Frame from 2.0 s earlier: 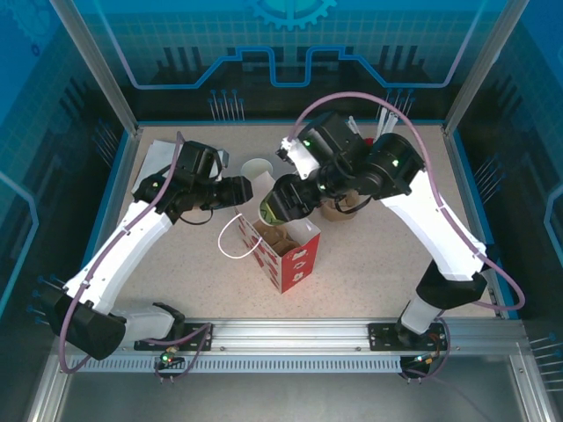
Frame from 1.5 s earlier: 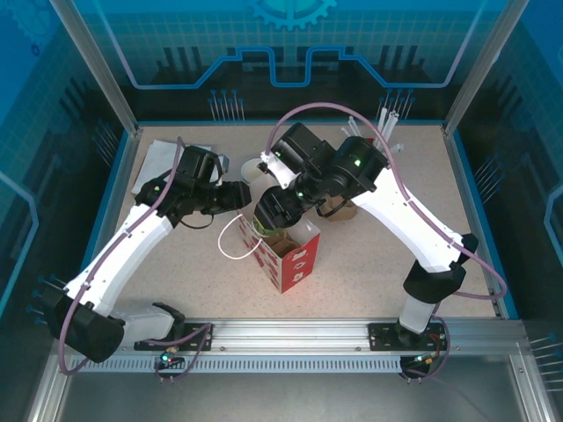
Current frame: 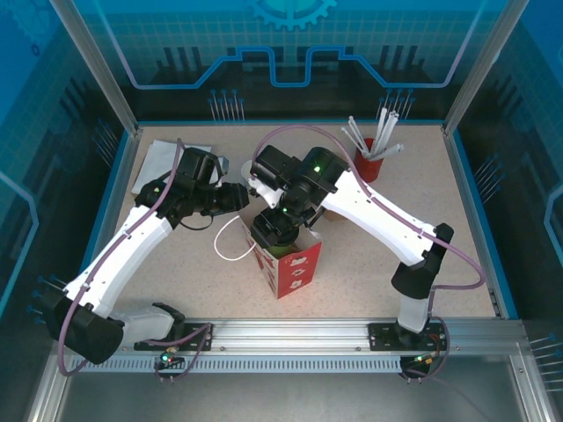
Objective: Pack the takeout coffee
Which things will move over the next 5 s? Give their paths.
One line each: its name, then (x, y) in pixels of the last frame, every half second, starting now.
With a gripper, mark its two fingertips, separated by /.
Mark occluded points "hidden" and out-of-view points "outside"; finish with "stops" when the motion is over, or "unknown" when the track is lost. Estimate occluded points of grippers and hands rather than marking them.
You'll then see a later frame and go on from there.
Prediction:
green coffee cup with black lid: (281, 240) (278, 239) (271, 239) (262, 238) (253, 237) (270, 234) (287, 231) (293, 233) (299, 234) (301, 239) hidden
red and white paper bag: (280, 241) (279, 241) (274, 242) (267, 245) (260, 247) (271, 242) (281, 236) (285, 236) (289, 236) stops
robot's right gripper: (264, 241)/(288, 224) (265, 243)/(288, 226) (250, 237)/(274, 220) (245, 231)/(267, 210) (242, 240)/(263, 219) (256, 244)/(277, 223) (272, 232)/(296, 214) (280, 238)/(304, 221) (283, 238)/(307, 221) (288, 246)/(311, 229) (288, 245)/(312, 229)

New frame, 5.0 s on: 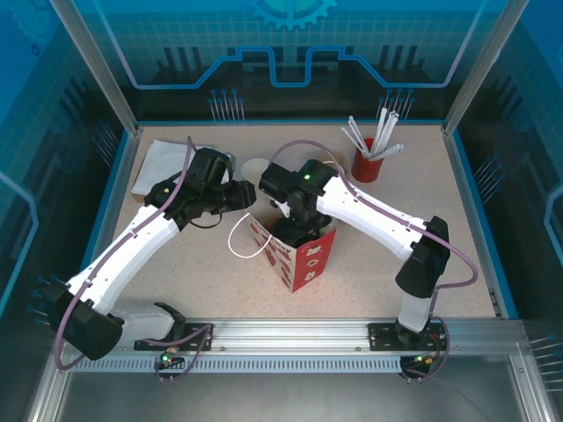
robot's right gripper: (289, 245)/(313, 229) (291, 246)/(315, 231) (289, 247)/(314, 234) (288, 250)/(313, 237) (288, 254)/(313, 240) stops

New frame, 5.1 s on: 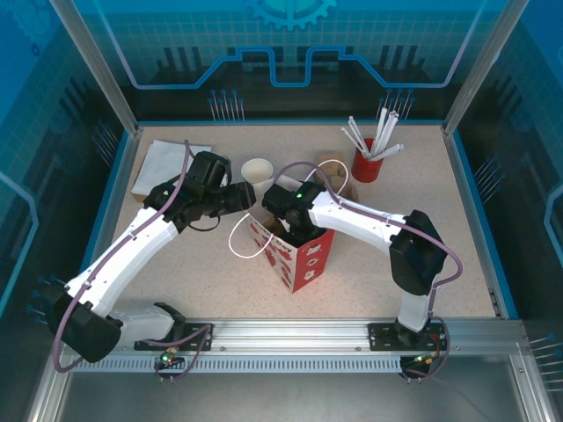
robot's left gripper: (230, 201)/(250, 196) (230, 201)/(250, 196) (233, 202)/(250, 197) (236, 202)/(250, 199) (235, 203)/(251, 200) (234, 204)/(253, 200) (230, 203)/(254, 198) (209, 195)/(238, 189) (195, 201)/(225, 195) (192, 203)/(222, 197) (190, 204)/(221, 198)
robot's right gripper: (290, 258)/(312, 244) (289, 258)/(313, 244) (287, 260)/(314, 244) (283, 257)/(311, 241) (277, 241)/(307, 225) (282, 224)/(312, 208) (314, 188)/(337, 181) (360, 165)/(383, 162) (359, 153)/(376, 151) (357, 148)/(369, 146) (358, 148)/(365, 147)

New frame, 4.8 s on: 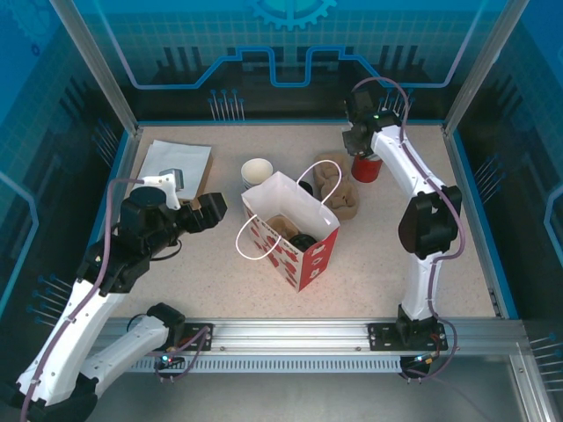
white wrapped straw: hidden hidden hidden (373, 141) (386, 134) (364, 145) (321, 170) (300, 193) (285, 209) (294, 224) (300, 232)
robot's right gripper: (357, 147)/(366, 145) (361, 148)/(364, 147) (364, 140)/(364, 140) (375, 127)/(375, 127) (397, 127)/(397, 127) (391, 139)/(391, 139) (344, 165)/(344, 165) (319, 180)/(319, 180) (289, 194)/(289, 194) (270, 204)/(272, 201) (273, 191)/(282, 180)

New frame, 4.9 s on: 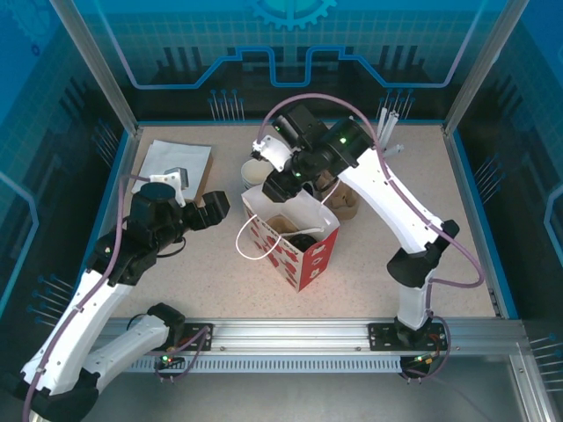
white paper napkin: (172, 170) (172, 170) (172, 170) (172, 170) (172, 170) (172, 170) (173, 170) (173, 170) (176, 168) (187, 158) (210, 137)
robot's left gripper: (192, 204)/(223, 197) (180, 203)/(213, 193) (169, 191)/(202, 184) (178, 186)/(203, 188) (186, 187)/(204, 191) (190, 189)/(198, 191) (191, 187)/(197, 188) (193, 187)/(196, 187) (191, 178)/(191, 178) (170, 145)/(171, 145) (177, 110)/(177, 110)
robot's right gripper: (269, 194)/(276, 185) (301, 193)/(320, 171) (331, 199)/(361, 176) (341, 201)/(373, 182) (341, 200)/(373, 183) (341, 201)/(373, 184) (339, 201)/(370, 184) (339, 202)/(370, 185) (339, 201)/(370, 185) (335, 195)/(365, 177) (325, 173)/(352, 145)

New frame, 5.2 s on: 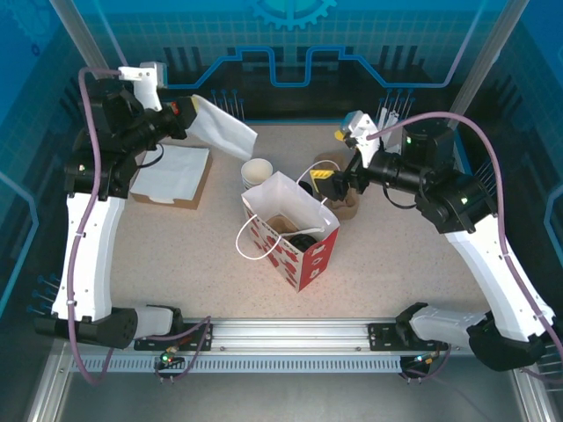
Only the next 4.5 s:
white paper napkin: (220, 128) (244, 136) (274, 157) (261, 165) (260, 165) (266, 159) (271, 153) (290, 153) (296, 168) (294, 188)
robot's left gripper: (193, 100)/(193, 100) (224, 102)/(224, 102) (252, 119)/(252, 119) (262, 126)/(262, 126) (261, 124)/(261, 124) (259, 120)/(261, 123) (221, 117)/(239, 144) (187, 161)/(217, 177) (178, 205)/(209, 207) (176, 208)/(207, 207)
robot's right gripper: (313, 172)/(336, 137) (300, 153)/(322, 114) (271, 157)/(286, 116) (258, 154)/(269, 118) (262, 153)/(266, 137) (266, 149)/(266, 149) (279, 141)/(279, 141) (306, 140)/(306, 139) (307, 155)/(307, 155) (299, 175)/(299, 175)

